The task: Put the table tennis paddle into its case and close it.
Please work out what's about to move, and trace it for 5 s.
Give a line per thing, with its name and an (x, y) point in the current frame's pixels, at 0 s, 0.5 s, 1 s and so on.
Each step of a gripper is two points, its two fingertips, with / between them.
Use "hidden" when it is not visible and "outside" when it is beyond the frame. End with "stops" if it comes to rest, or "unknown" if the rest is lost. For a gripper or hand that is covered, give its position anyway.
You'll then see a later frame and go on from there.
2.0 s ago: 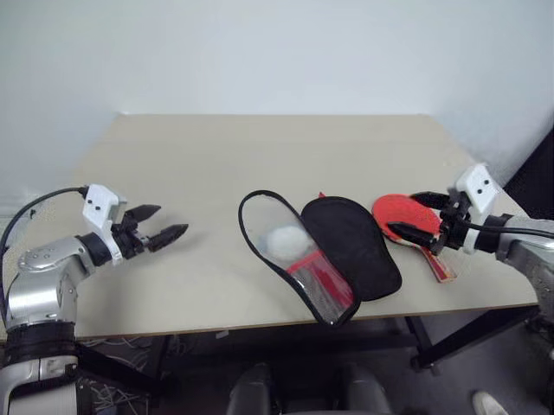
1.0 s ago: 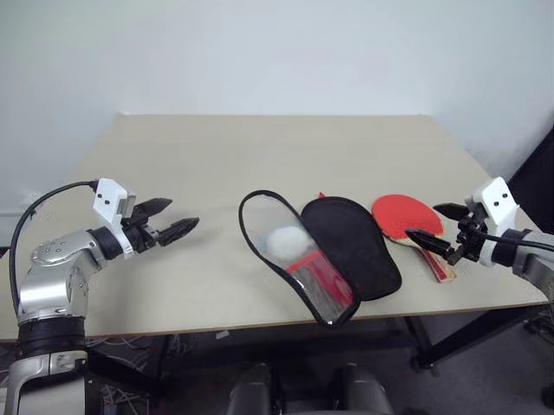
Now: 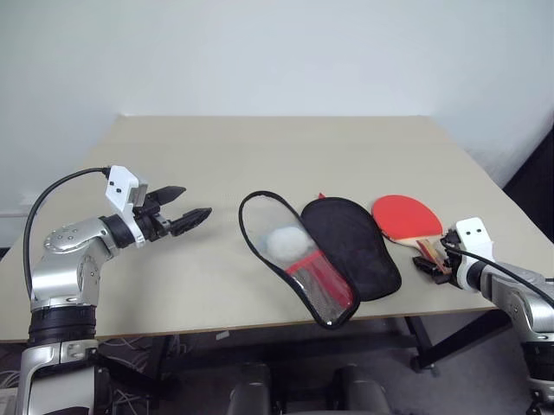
red table tennis paddle: (412, 227) (415, 226) (387, 225) (347, 228) (347, 230) (348, 232) (346, 234) (347, 234) (349, 235) (350, 236) (358, 237)
red and black paddle case: (319, 253) (319, 253) (320, 254) (320, 254) (320, 254) (320, 254) (320, 254) (321, 254) (323, 254) (325, 254) (359, 240)
left gripper: (212, 209)/(186, 188) (213, 208)/(187, 188) (212, 210)/(185, 190) (211, 211)/(185, 192) (211, 214)/(184, 195) (211, 214)/(184, 196) (211, 215)/(184, 196) (211, 215)/(184, 196) (215, 217)/(196, 201) (255, 218)/(248, 213) (333, 201)/(326, 197)
right gripper: (413, 259)/(440, 240) (421, 252)/(434, 248) (396, 253)/(408, 248) (364, 260)/(375, 252) (364, 262)/(375, 254) (364, 265)/(375, 256) (360, 266)/(373, 256) (350, 261)/(375, 246) (379, 233)/(405, 207) (390, 219)/(415, 192) (396, 212)/(423, 188)

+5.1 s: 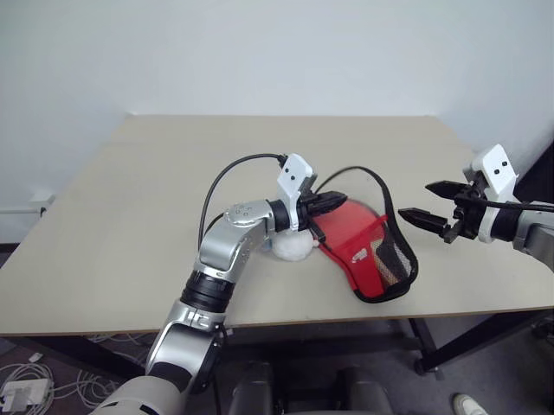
red and black paddle case: (366, 237) (365, 247) (365, 247) (368, 248) (369, 249) stops
white and blue plush zipper charm: (290, 242) hidden (291, 241) (294, 241) (295, 241) (294, 240) (293, 239) (296, 239) (298, 240) stops
left gripper: (348, 198)/(342, 194) (351, 243)/(343, 233) (367, 280)/(349, 268) (379, 294)/(356, 280) (382, 290)/(359, 280) (381, 283)/(359, 277) (381, 275)/(359, 273) (384, 276)/(361, 276) (387, 277)/(363, 279) (392, 281)/(367, 284) (395, 283)/(370, 287)
right gripper: (397, 211)/(424, 187) (412, 212)/(438, 182) (406, 219)/(431, 190) (402, 222)/(428, 194) (400, 220)/(427, 193) (398, 218)/(426, 192) (396, 215)/(424, 190) (393, 217)/(421, 192) (389, 218)/(419, 194) stops

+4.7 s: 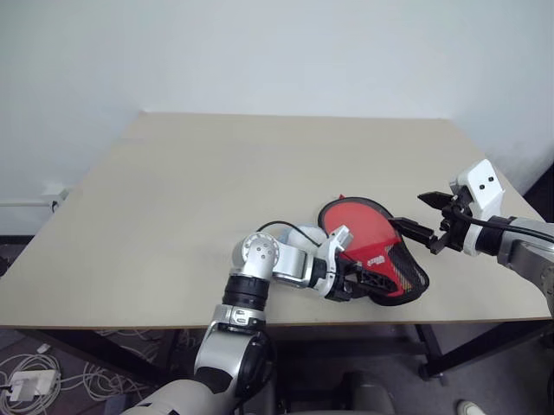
red table tennis paddle: (369, 241) (367, 240) (364, 238) (361, 239) (373, 261) (380, 279) (380, 285) (378, 284) (376, 282) stops
red and black paddle case: (373, 250) (372, 249) (369, 248) (366, 247) (377, 272) (384, 292) (383, 299) (380, 297) (378, 294) stops
left gripper: (397, 288)/(372, 290) (394, 280)/(368, 285) (389, 271)/(363, 280) (371, 274)/(362, 278) (369, 308)/(363, 305) (372, 331)/(364, 324) (364, 322)/(353, 314) (322, 245)/(304, 231) (297, 219)/(277, 202) (298, 232)/(279, 217) (310, 243)/(291, 228)
right gripper: (386, 220)/(417, 196) (386, 221)/(416, 198) (381, 221)/(409, 197) (376, 221)/(401, 196) (369, 223)/(394, 197) (369, 228)/(391, 200) (371, 233)/(392, 204) (371, 230)/(392, 204) (355, 229)/(366, 218) (345, 243)/(349, 240) (346, 254)/(350, 252)

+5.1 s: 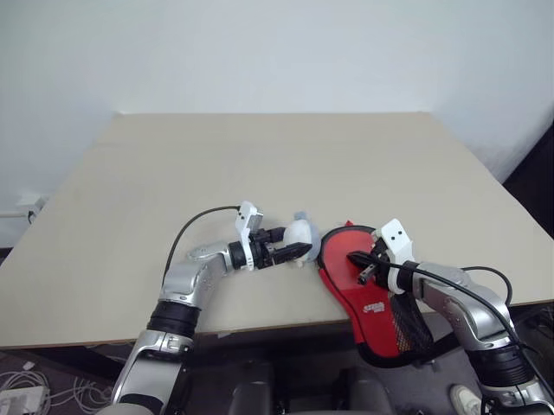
white and blue plush zipper charm: (301, 239) (303, 240) (303, 236) (307, 221) (322, 209) (351, 206) (362, 225) (368, 233) (369, 234) (368, 230) (367, 226)
left gripper: (313, 246)/(294, 230) (315, 249)/(297, 233) (305, 239)/(298, 234) (309, 222)/(303, 218) (324, 210)/(318, 206) (354, 208)/(348, 204) (367, 236)/(358, 217) (374, 250)/(364, 220) (370, 249)/(363, 227) (360, 255)/(354, 241) (349, 262)/(345, 256)
right gripper: (346, 256)/(350, 253) (345, 257)/(349, 254) (342, 254)/(345, 252) (341, 253)/(345, 252) (343, 254)/(346, 252) (344, 255)/(348, 253) (348, 259)/(352, 256) (370, 268)/(381, 253) (378, 263)/(395, 238) (373, 247)/(385, 231) (369, 231)/(375, 224)

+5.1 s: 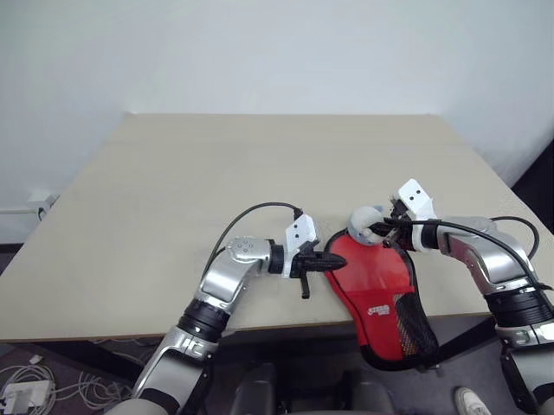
white and blue plush zipper charm: (367, 226) (371, 223) (376, 220) (382, 216) (405, 234) (427, 261) (445, 288) (451, 322) (457, 356) (457, 376) (450, 355)
left gripper: (347, 263)/(344, 259) (360, 266)/(355, 261) (370, 267)/(365, 262) (380, 269)/(376, 264) (380, 270)/(376, 264) (381, 271)/(376, 266) (380, 271)/(376, 266) (379, 270)/(374, 265) (377, 269)/(373, 264) (374, 269)/(370, 263) (363, 267)/(359, 262)
right gripper: (368, 228)/(373, 223) (373, 225)/(378, 220) (379, 220)/(384, 215) (385, 216)/(390, 211) (409, 236)/(413, 230) (432, 265)/(437, 257) (451, 294)/(456, 284) (461, 329)/(462, 315) (470, 363)/(469, 345) (471, 378)/(468, 354) (452, 326)/(454, 289)

